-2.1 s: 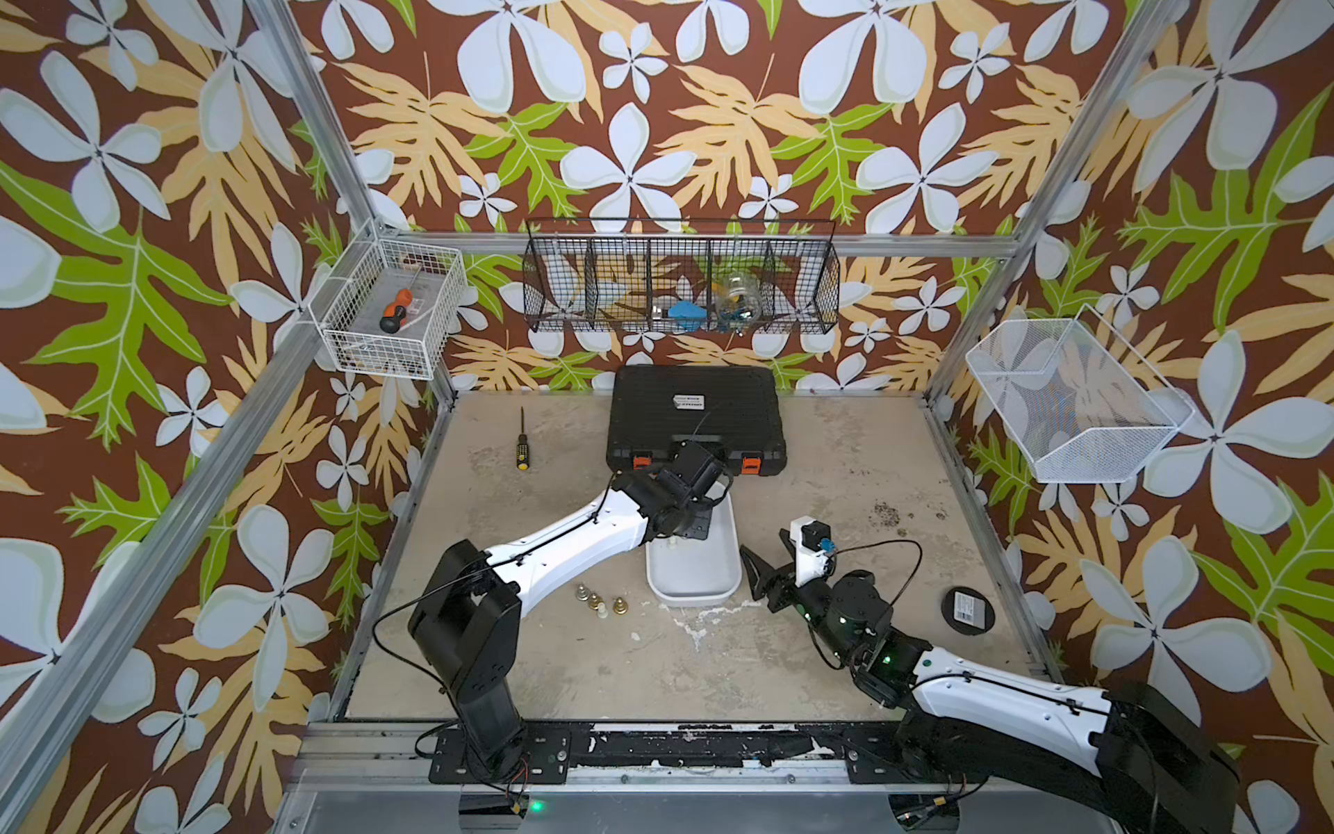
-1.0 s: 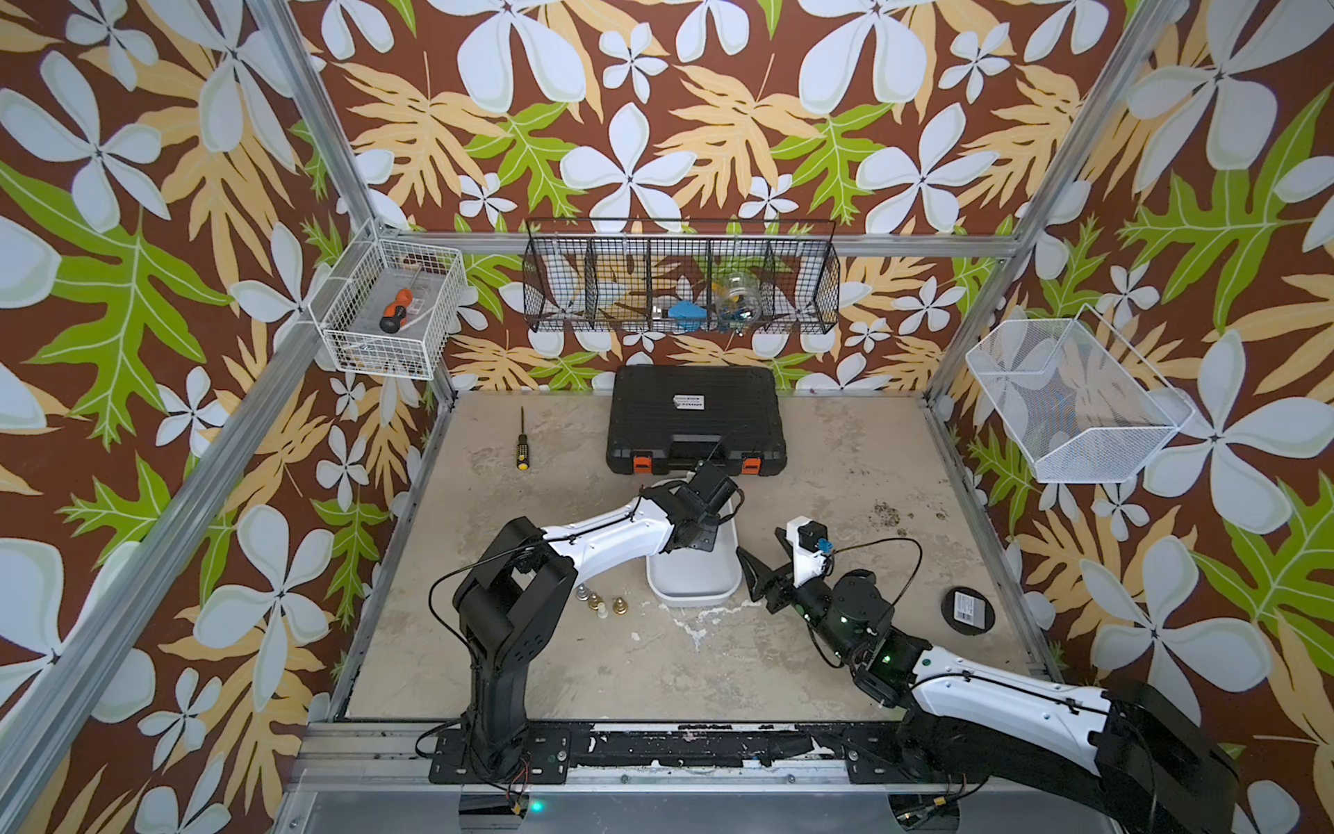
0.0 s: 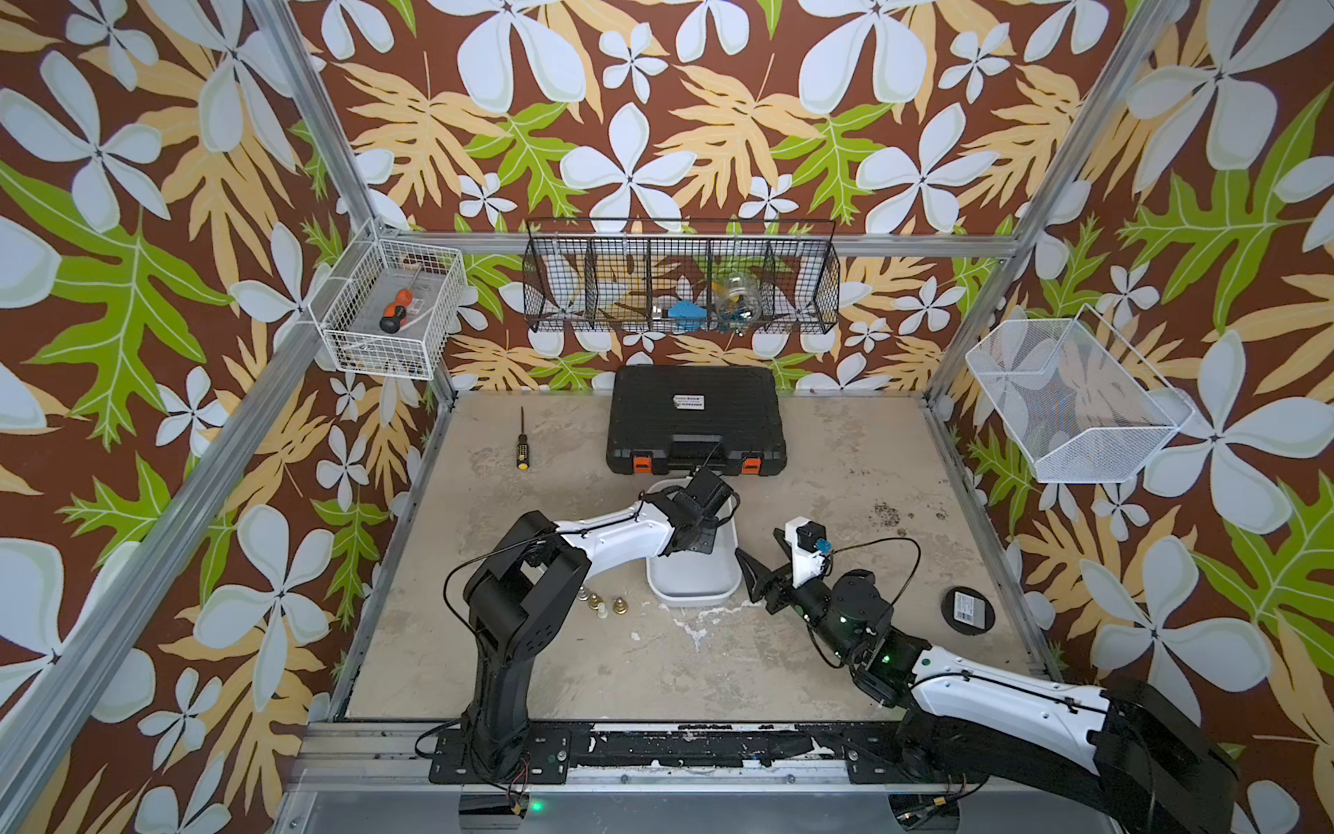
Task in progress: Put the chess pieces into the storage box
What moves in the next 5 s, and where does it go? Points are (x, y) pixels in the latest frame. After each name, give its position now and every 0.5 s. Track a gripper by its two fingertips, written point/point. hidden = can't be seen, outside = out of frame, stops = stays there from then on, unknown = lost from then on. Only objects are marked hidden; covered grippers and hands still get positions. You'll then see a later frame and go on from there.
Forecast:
left gripper: (686, 534)/(696, 536) (685, 534)/(697, 536) (682, 533)/(700, 537) (676, 527)/(695, 531) (633, 530)/(652, 535) (587, 570)/(606, 574) (575, 581)/(594, 585) stops
right gripper: (736, 546)/(775, 530) (734, 548)/(773, 530) (733, 548)/(773, 530) (731, 550)/(770, 530) (720, 561)/(757, 536) (695, 582)/(727, 546) (682, 594)/(709, 554) (676, 601)/(702, 560) (678, 600)/(703, 558) stops

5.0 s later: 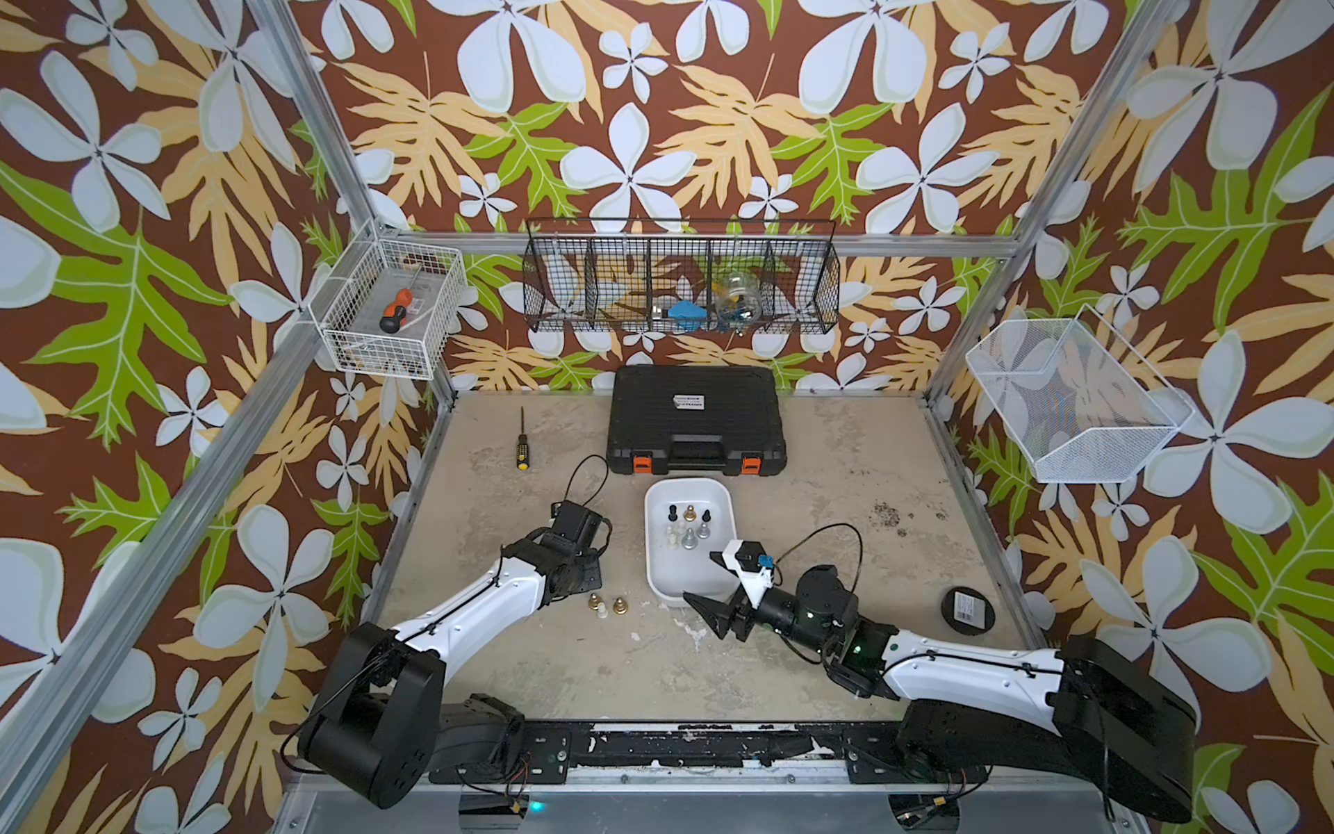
left gripper: (577, 580)/(588, 582) (590, 561)/(600, 563) (665, 533)/(676, 536) (706, 539)/(717, 543) (705, 543)/(715, 547) (704, 544)/(714, 548) (702, 544)/(713, 548) (702, 544)/(714, 549) (701, 542)/(717, 550) (696, 533)/(713, 539) (605, 555)/(624, 559)
right gripper: (684, 594)/(711, 553) (690, 590)/(721, 550) (740, 545)/(782, 528) (763, 536)/(806, 528) (761, 538)/(805, 528) (760, 538)/(803, 528) (759, 538)/(803, 528) (758, 538)/(802, 528) (757, 540)/(801, 529) (758, 542)/(799, 530) (710, 572)/(742, 540)

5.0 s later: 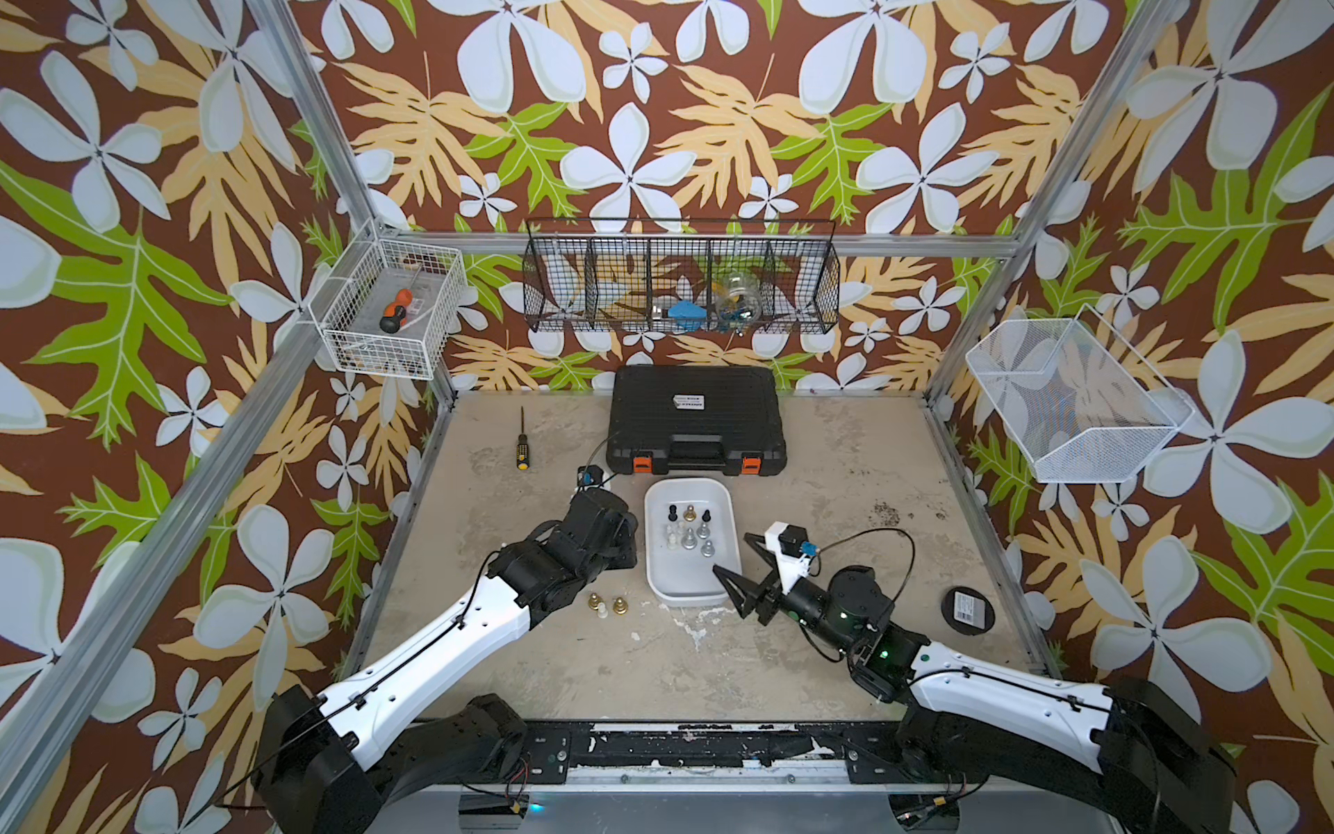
left gripper: (607, 553)/(625, 557) (588, 584)/(607, 588) (586, 589)/(604, 593) (586, 594)/(604, 598) (587, 597)/(603, 600) (590, 596)/(601, 598) (600, 578)/(610, 580) (646, 549)/(657, 551) (666, 556)/(676, 558) stops
right gripper: (713, 567)/(746, 536) (667, 642)/(688, 603) (665, 633)/(690, 596) (665, 631)/(690, 593) (665, 630)/(690, 592) (667, 628)/(692, 589) (688, 608)/(717, 567) (737, 555)/(774, 533) stops

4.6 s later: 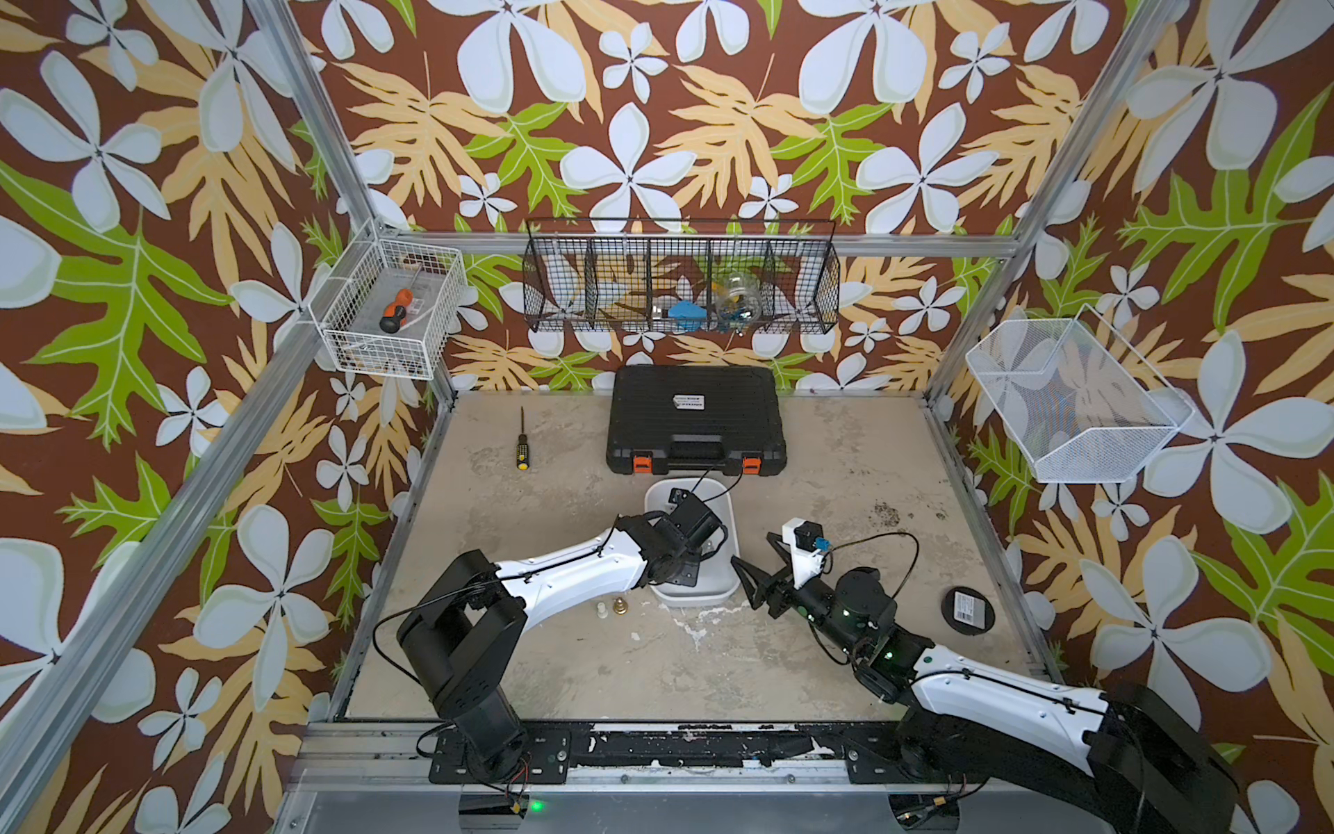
left gripper: (673, 565)/(684, 567) (672, 561)/(683, 563) (672, 557)/(682, 559) (670, 555)/(681, 557) (668, 556)/(679, 558) (666, 557)/(678, 559) (664, 554)/(680, 558) (648, 549)/(665, 553) (610, 561)/(627, 566) (597, 594)/(614, 598) (597, 602)/(611, 605)
right gripper: (732, 557)/(767, 534) (733, 555)/(769, 533) (735, 553)/(772, 532) (736, 552)/(774, 532) (737, 551)/(775, 532) (738, 550)/(775, 532) (737, 551)/(775, 532) (726, 558)/(761, 534) (700, 577)/(729, 543) (679, 601)/(704, 560) (678, 601)/(703, 560)

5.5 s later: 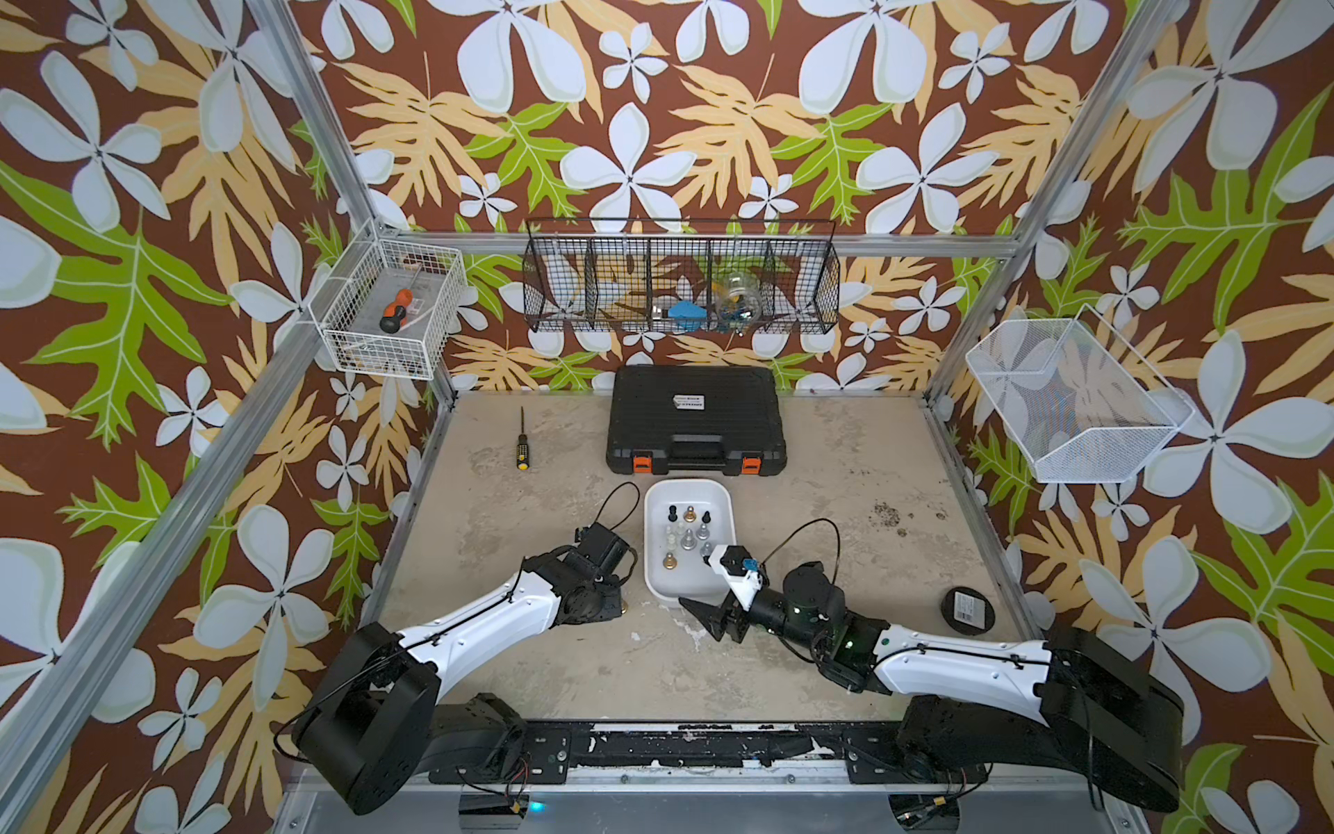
left gripper: (598, 607)/(609, 609) (600, 602)/(608, 604) (618, 578)/(626, 580) (656, 549)/(665, 551) (681, 550)/(690, 552) (688, 555)/(696, 557) (686, 557)/(694, 559) (684, 555)/(698, 559) (671, 545)/(687, 549) (642, 538)/(658, 542) (589, 561)/(606, 563)
right gripper: (680, 598)/(704, 559) (684, 596)/(712, 557) (698, 582)/(730, 546) (716, 560)/(754, 533) (720, 559)/(758, 532) (721, 559)/(759, 532) (723, 561)/(759, 532) (725, 561)/(761, 534) (726, 564)/(761, 535) (717, 569)/(751, 538) (691, 587)/(720, 547)

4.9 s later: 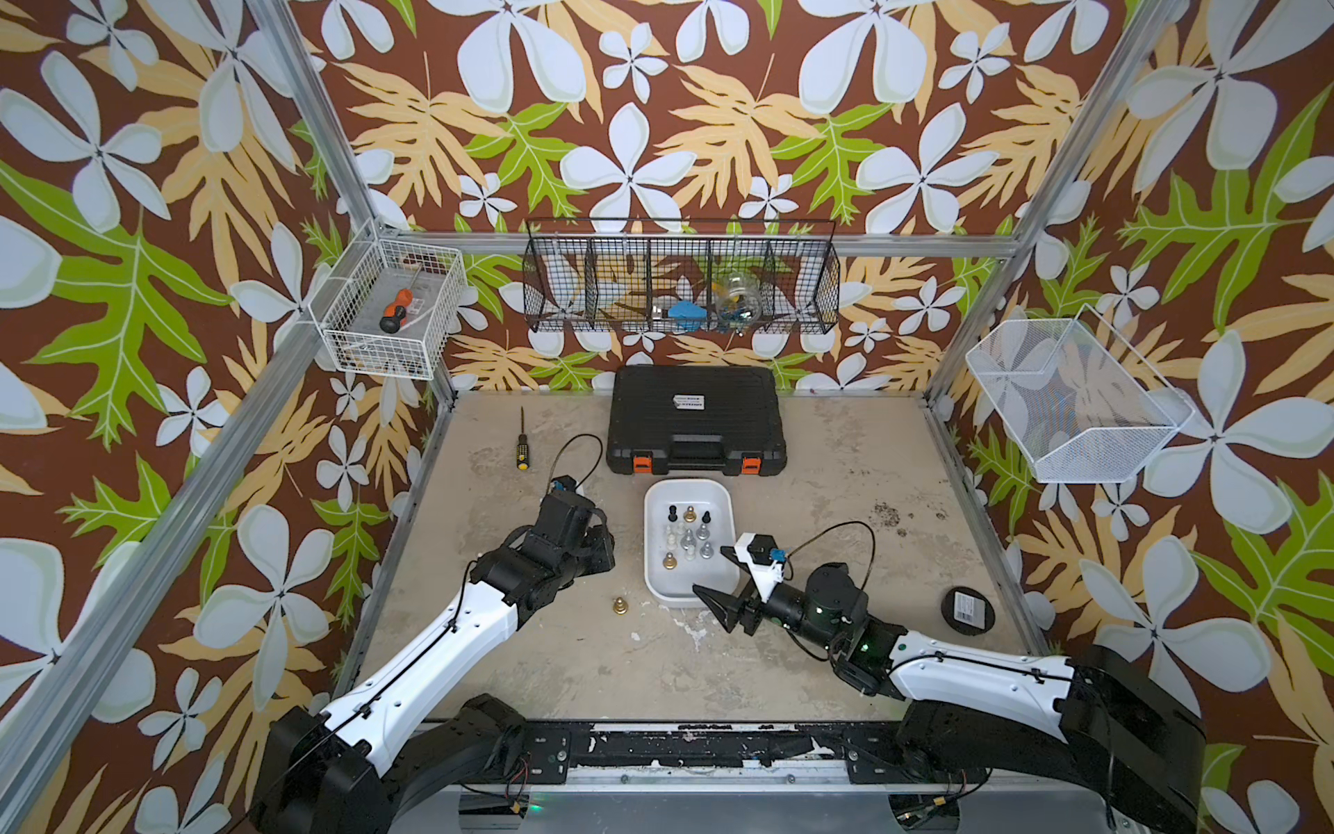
left gripper: (590, 557)/(607, 559) (588, 578)/(604, 580) (601, 587)/(619, 589) (610, 595)/(627, 597) (615, 602)/(625, 604) (616, 591)/(627, 593) (650, 560)/(661, 563) (700, 551)/(710, 555) (696, 563)/(707, 567) stops
right gripper: (692, 586)/(721, 546) (688, 590)/(715, 550) (687, 591)/(714, 552) (686, 592)/(713, 553) (686, 592)/(713, 553) (697, 580)/(730, 545) (732, 551)/(771, 533) (746, 540)/(788, 527) stops

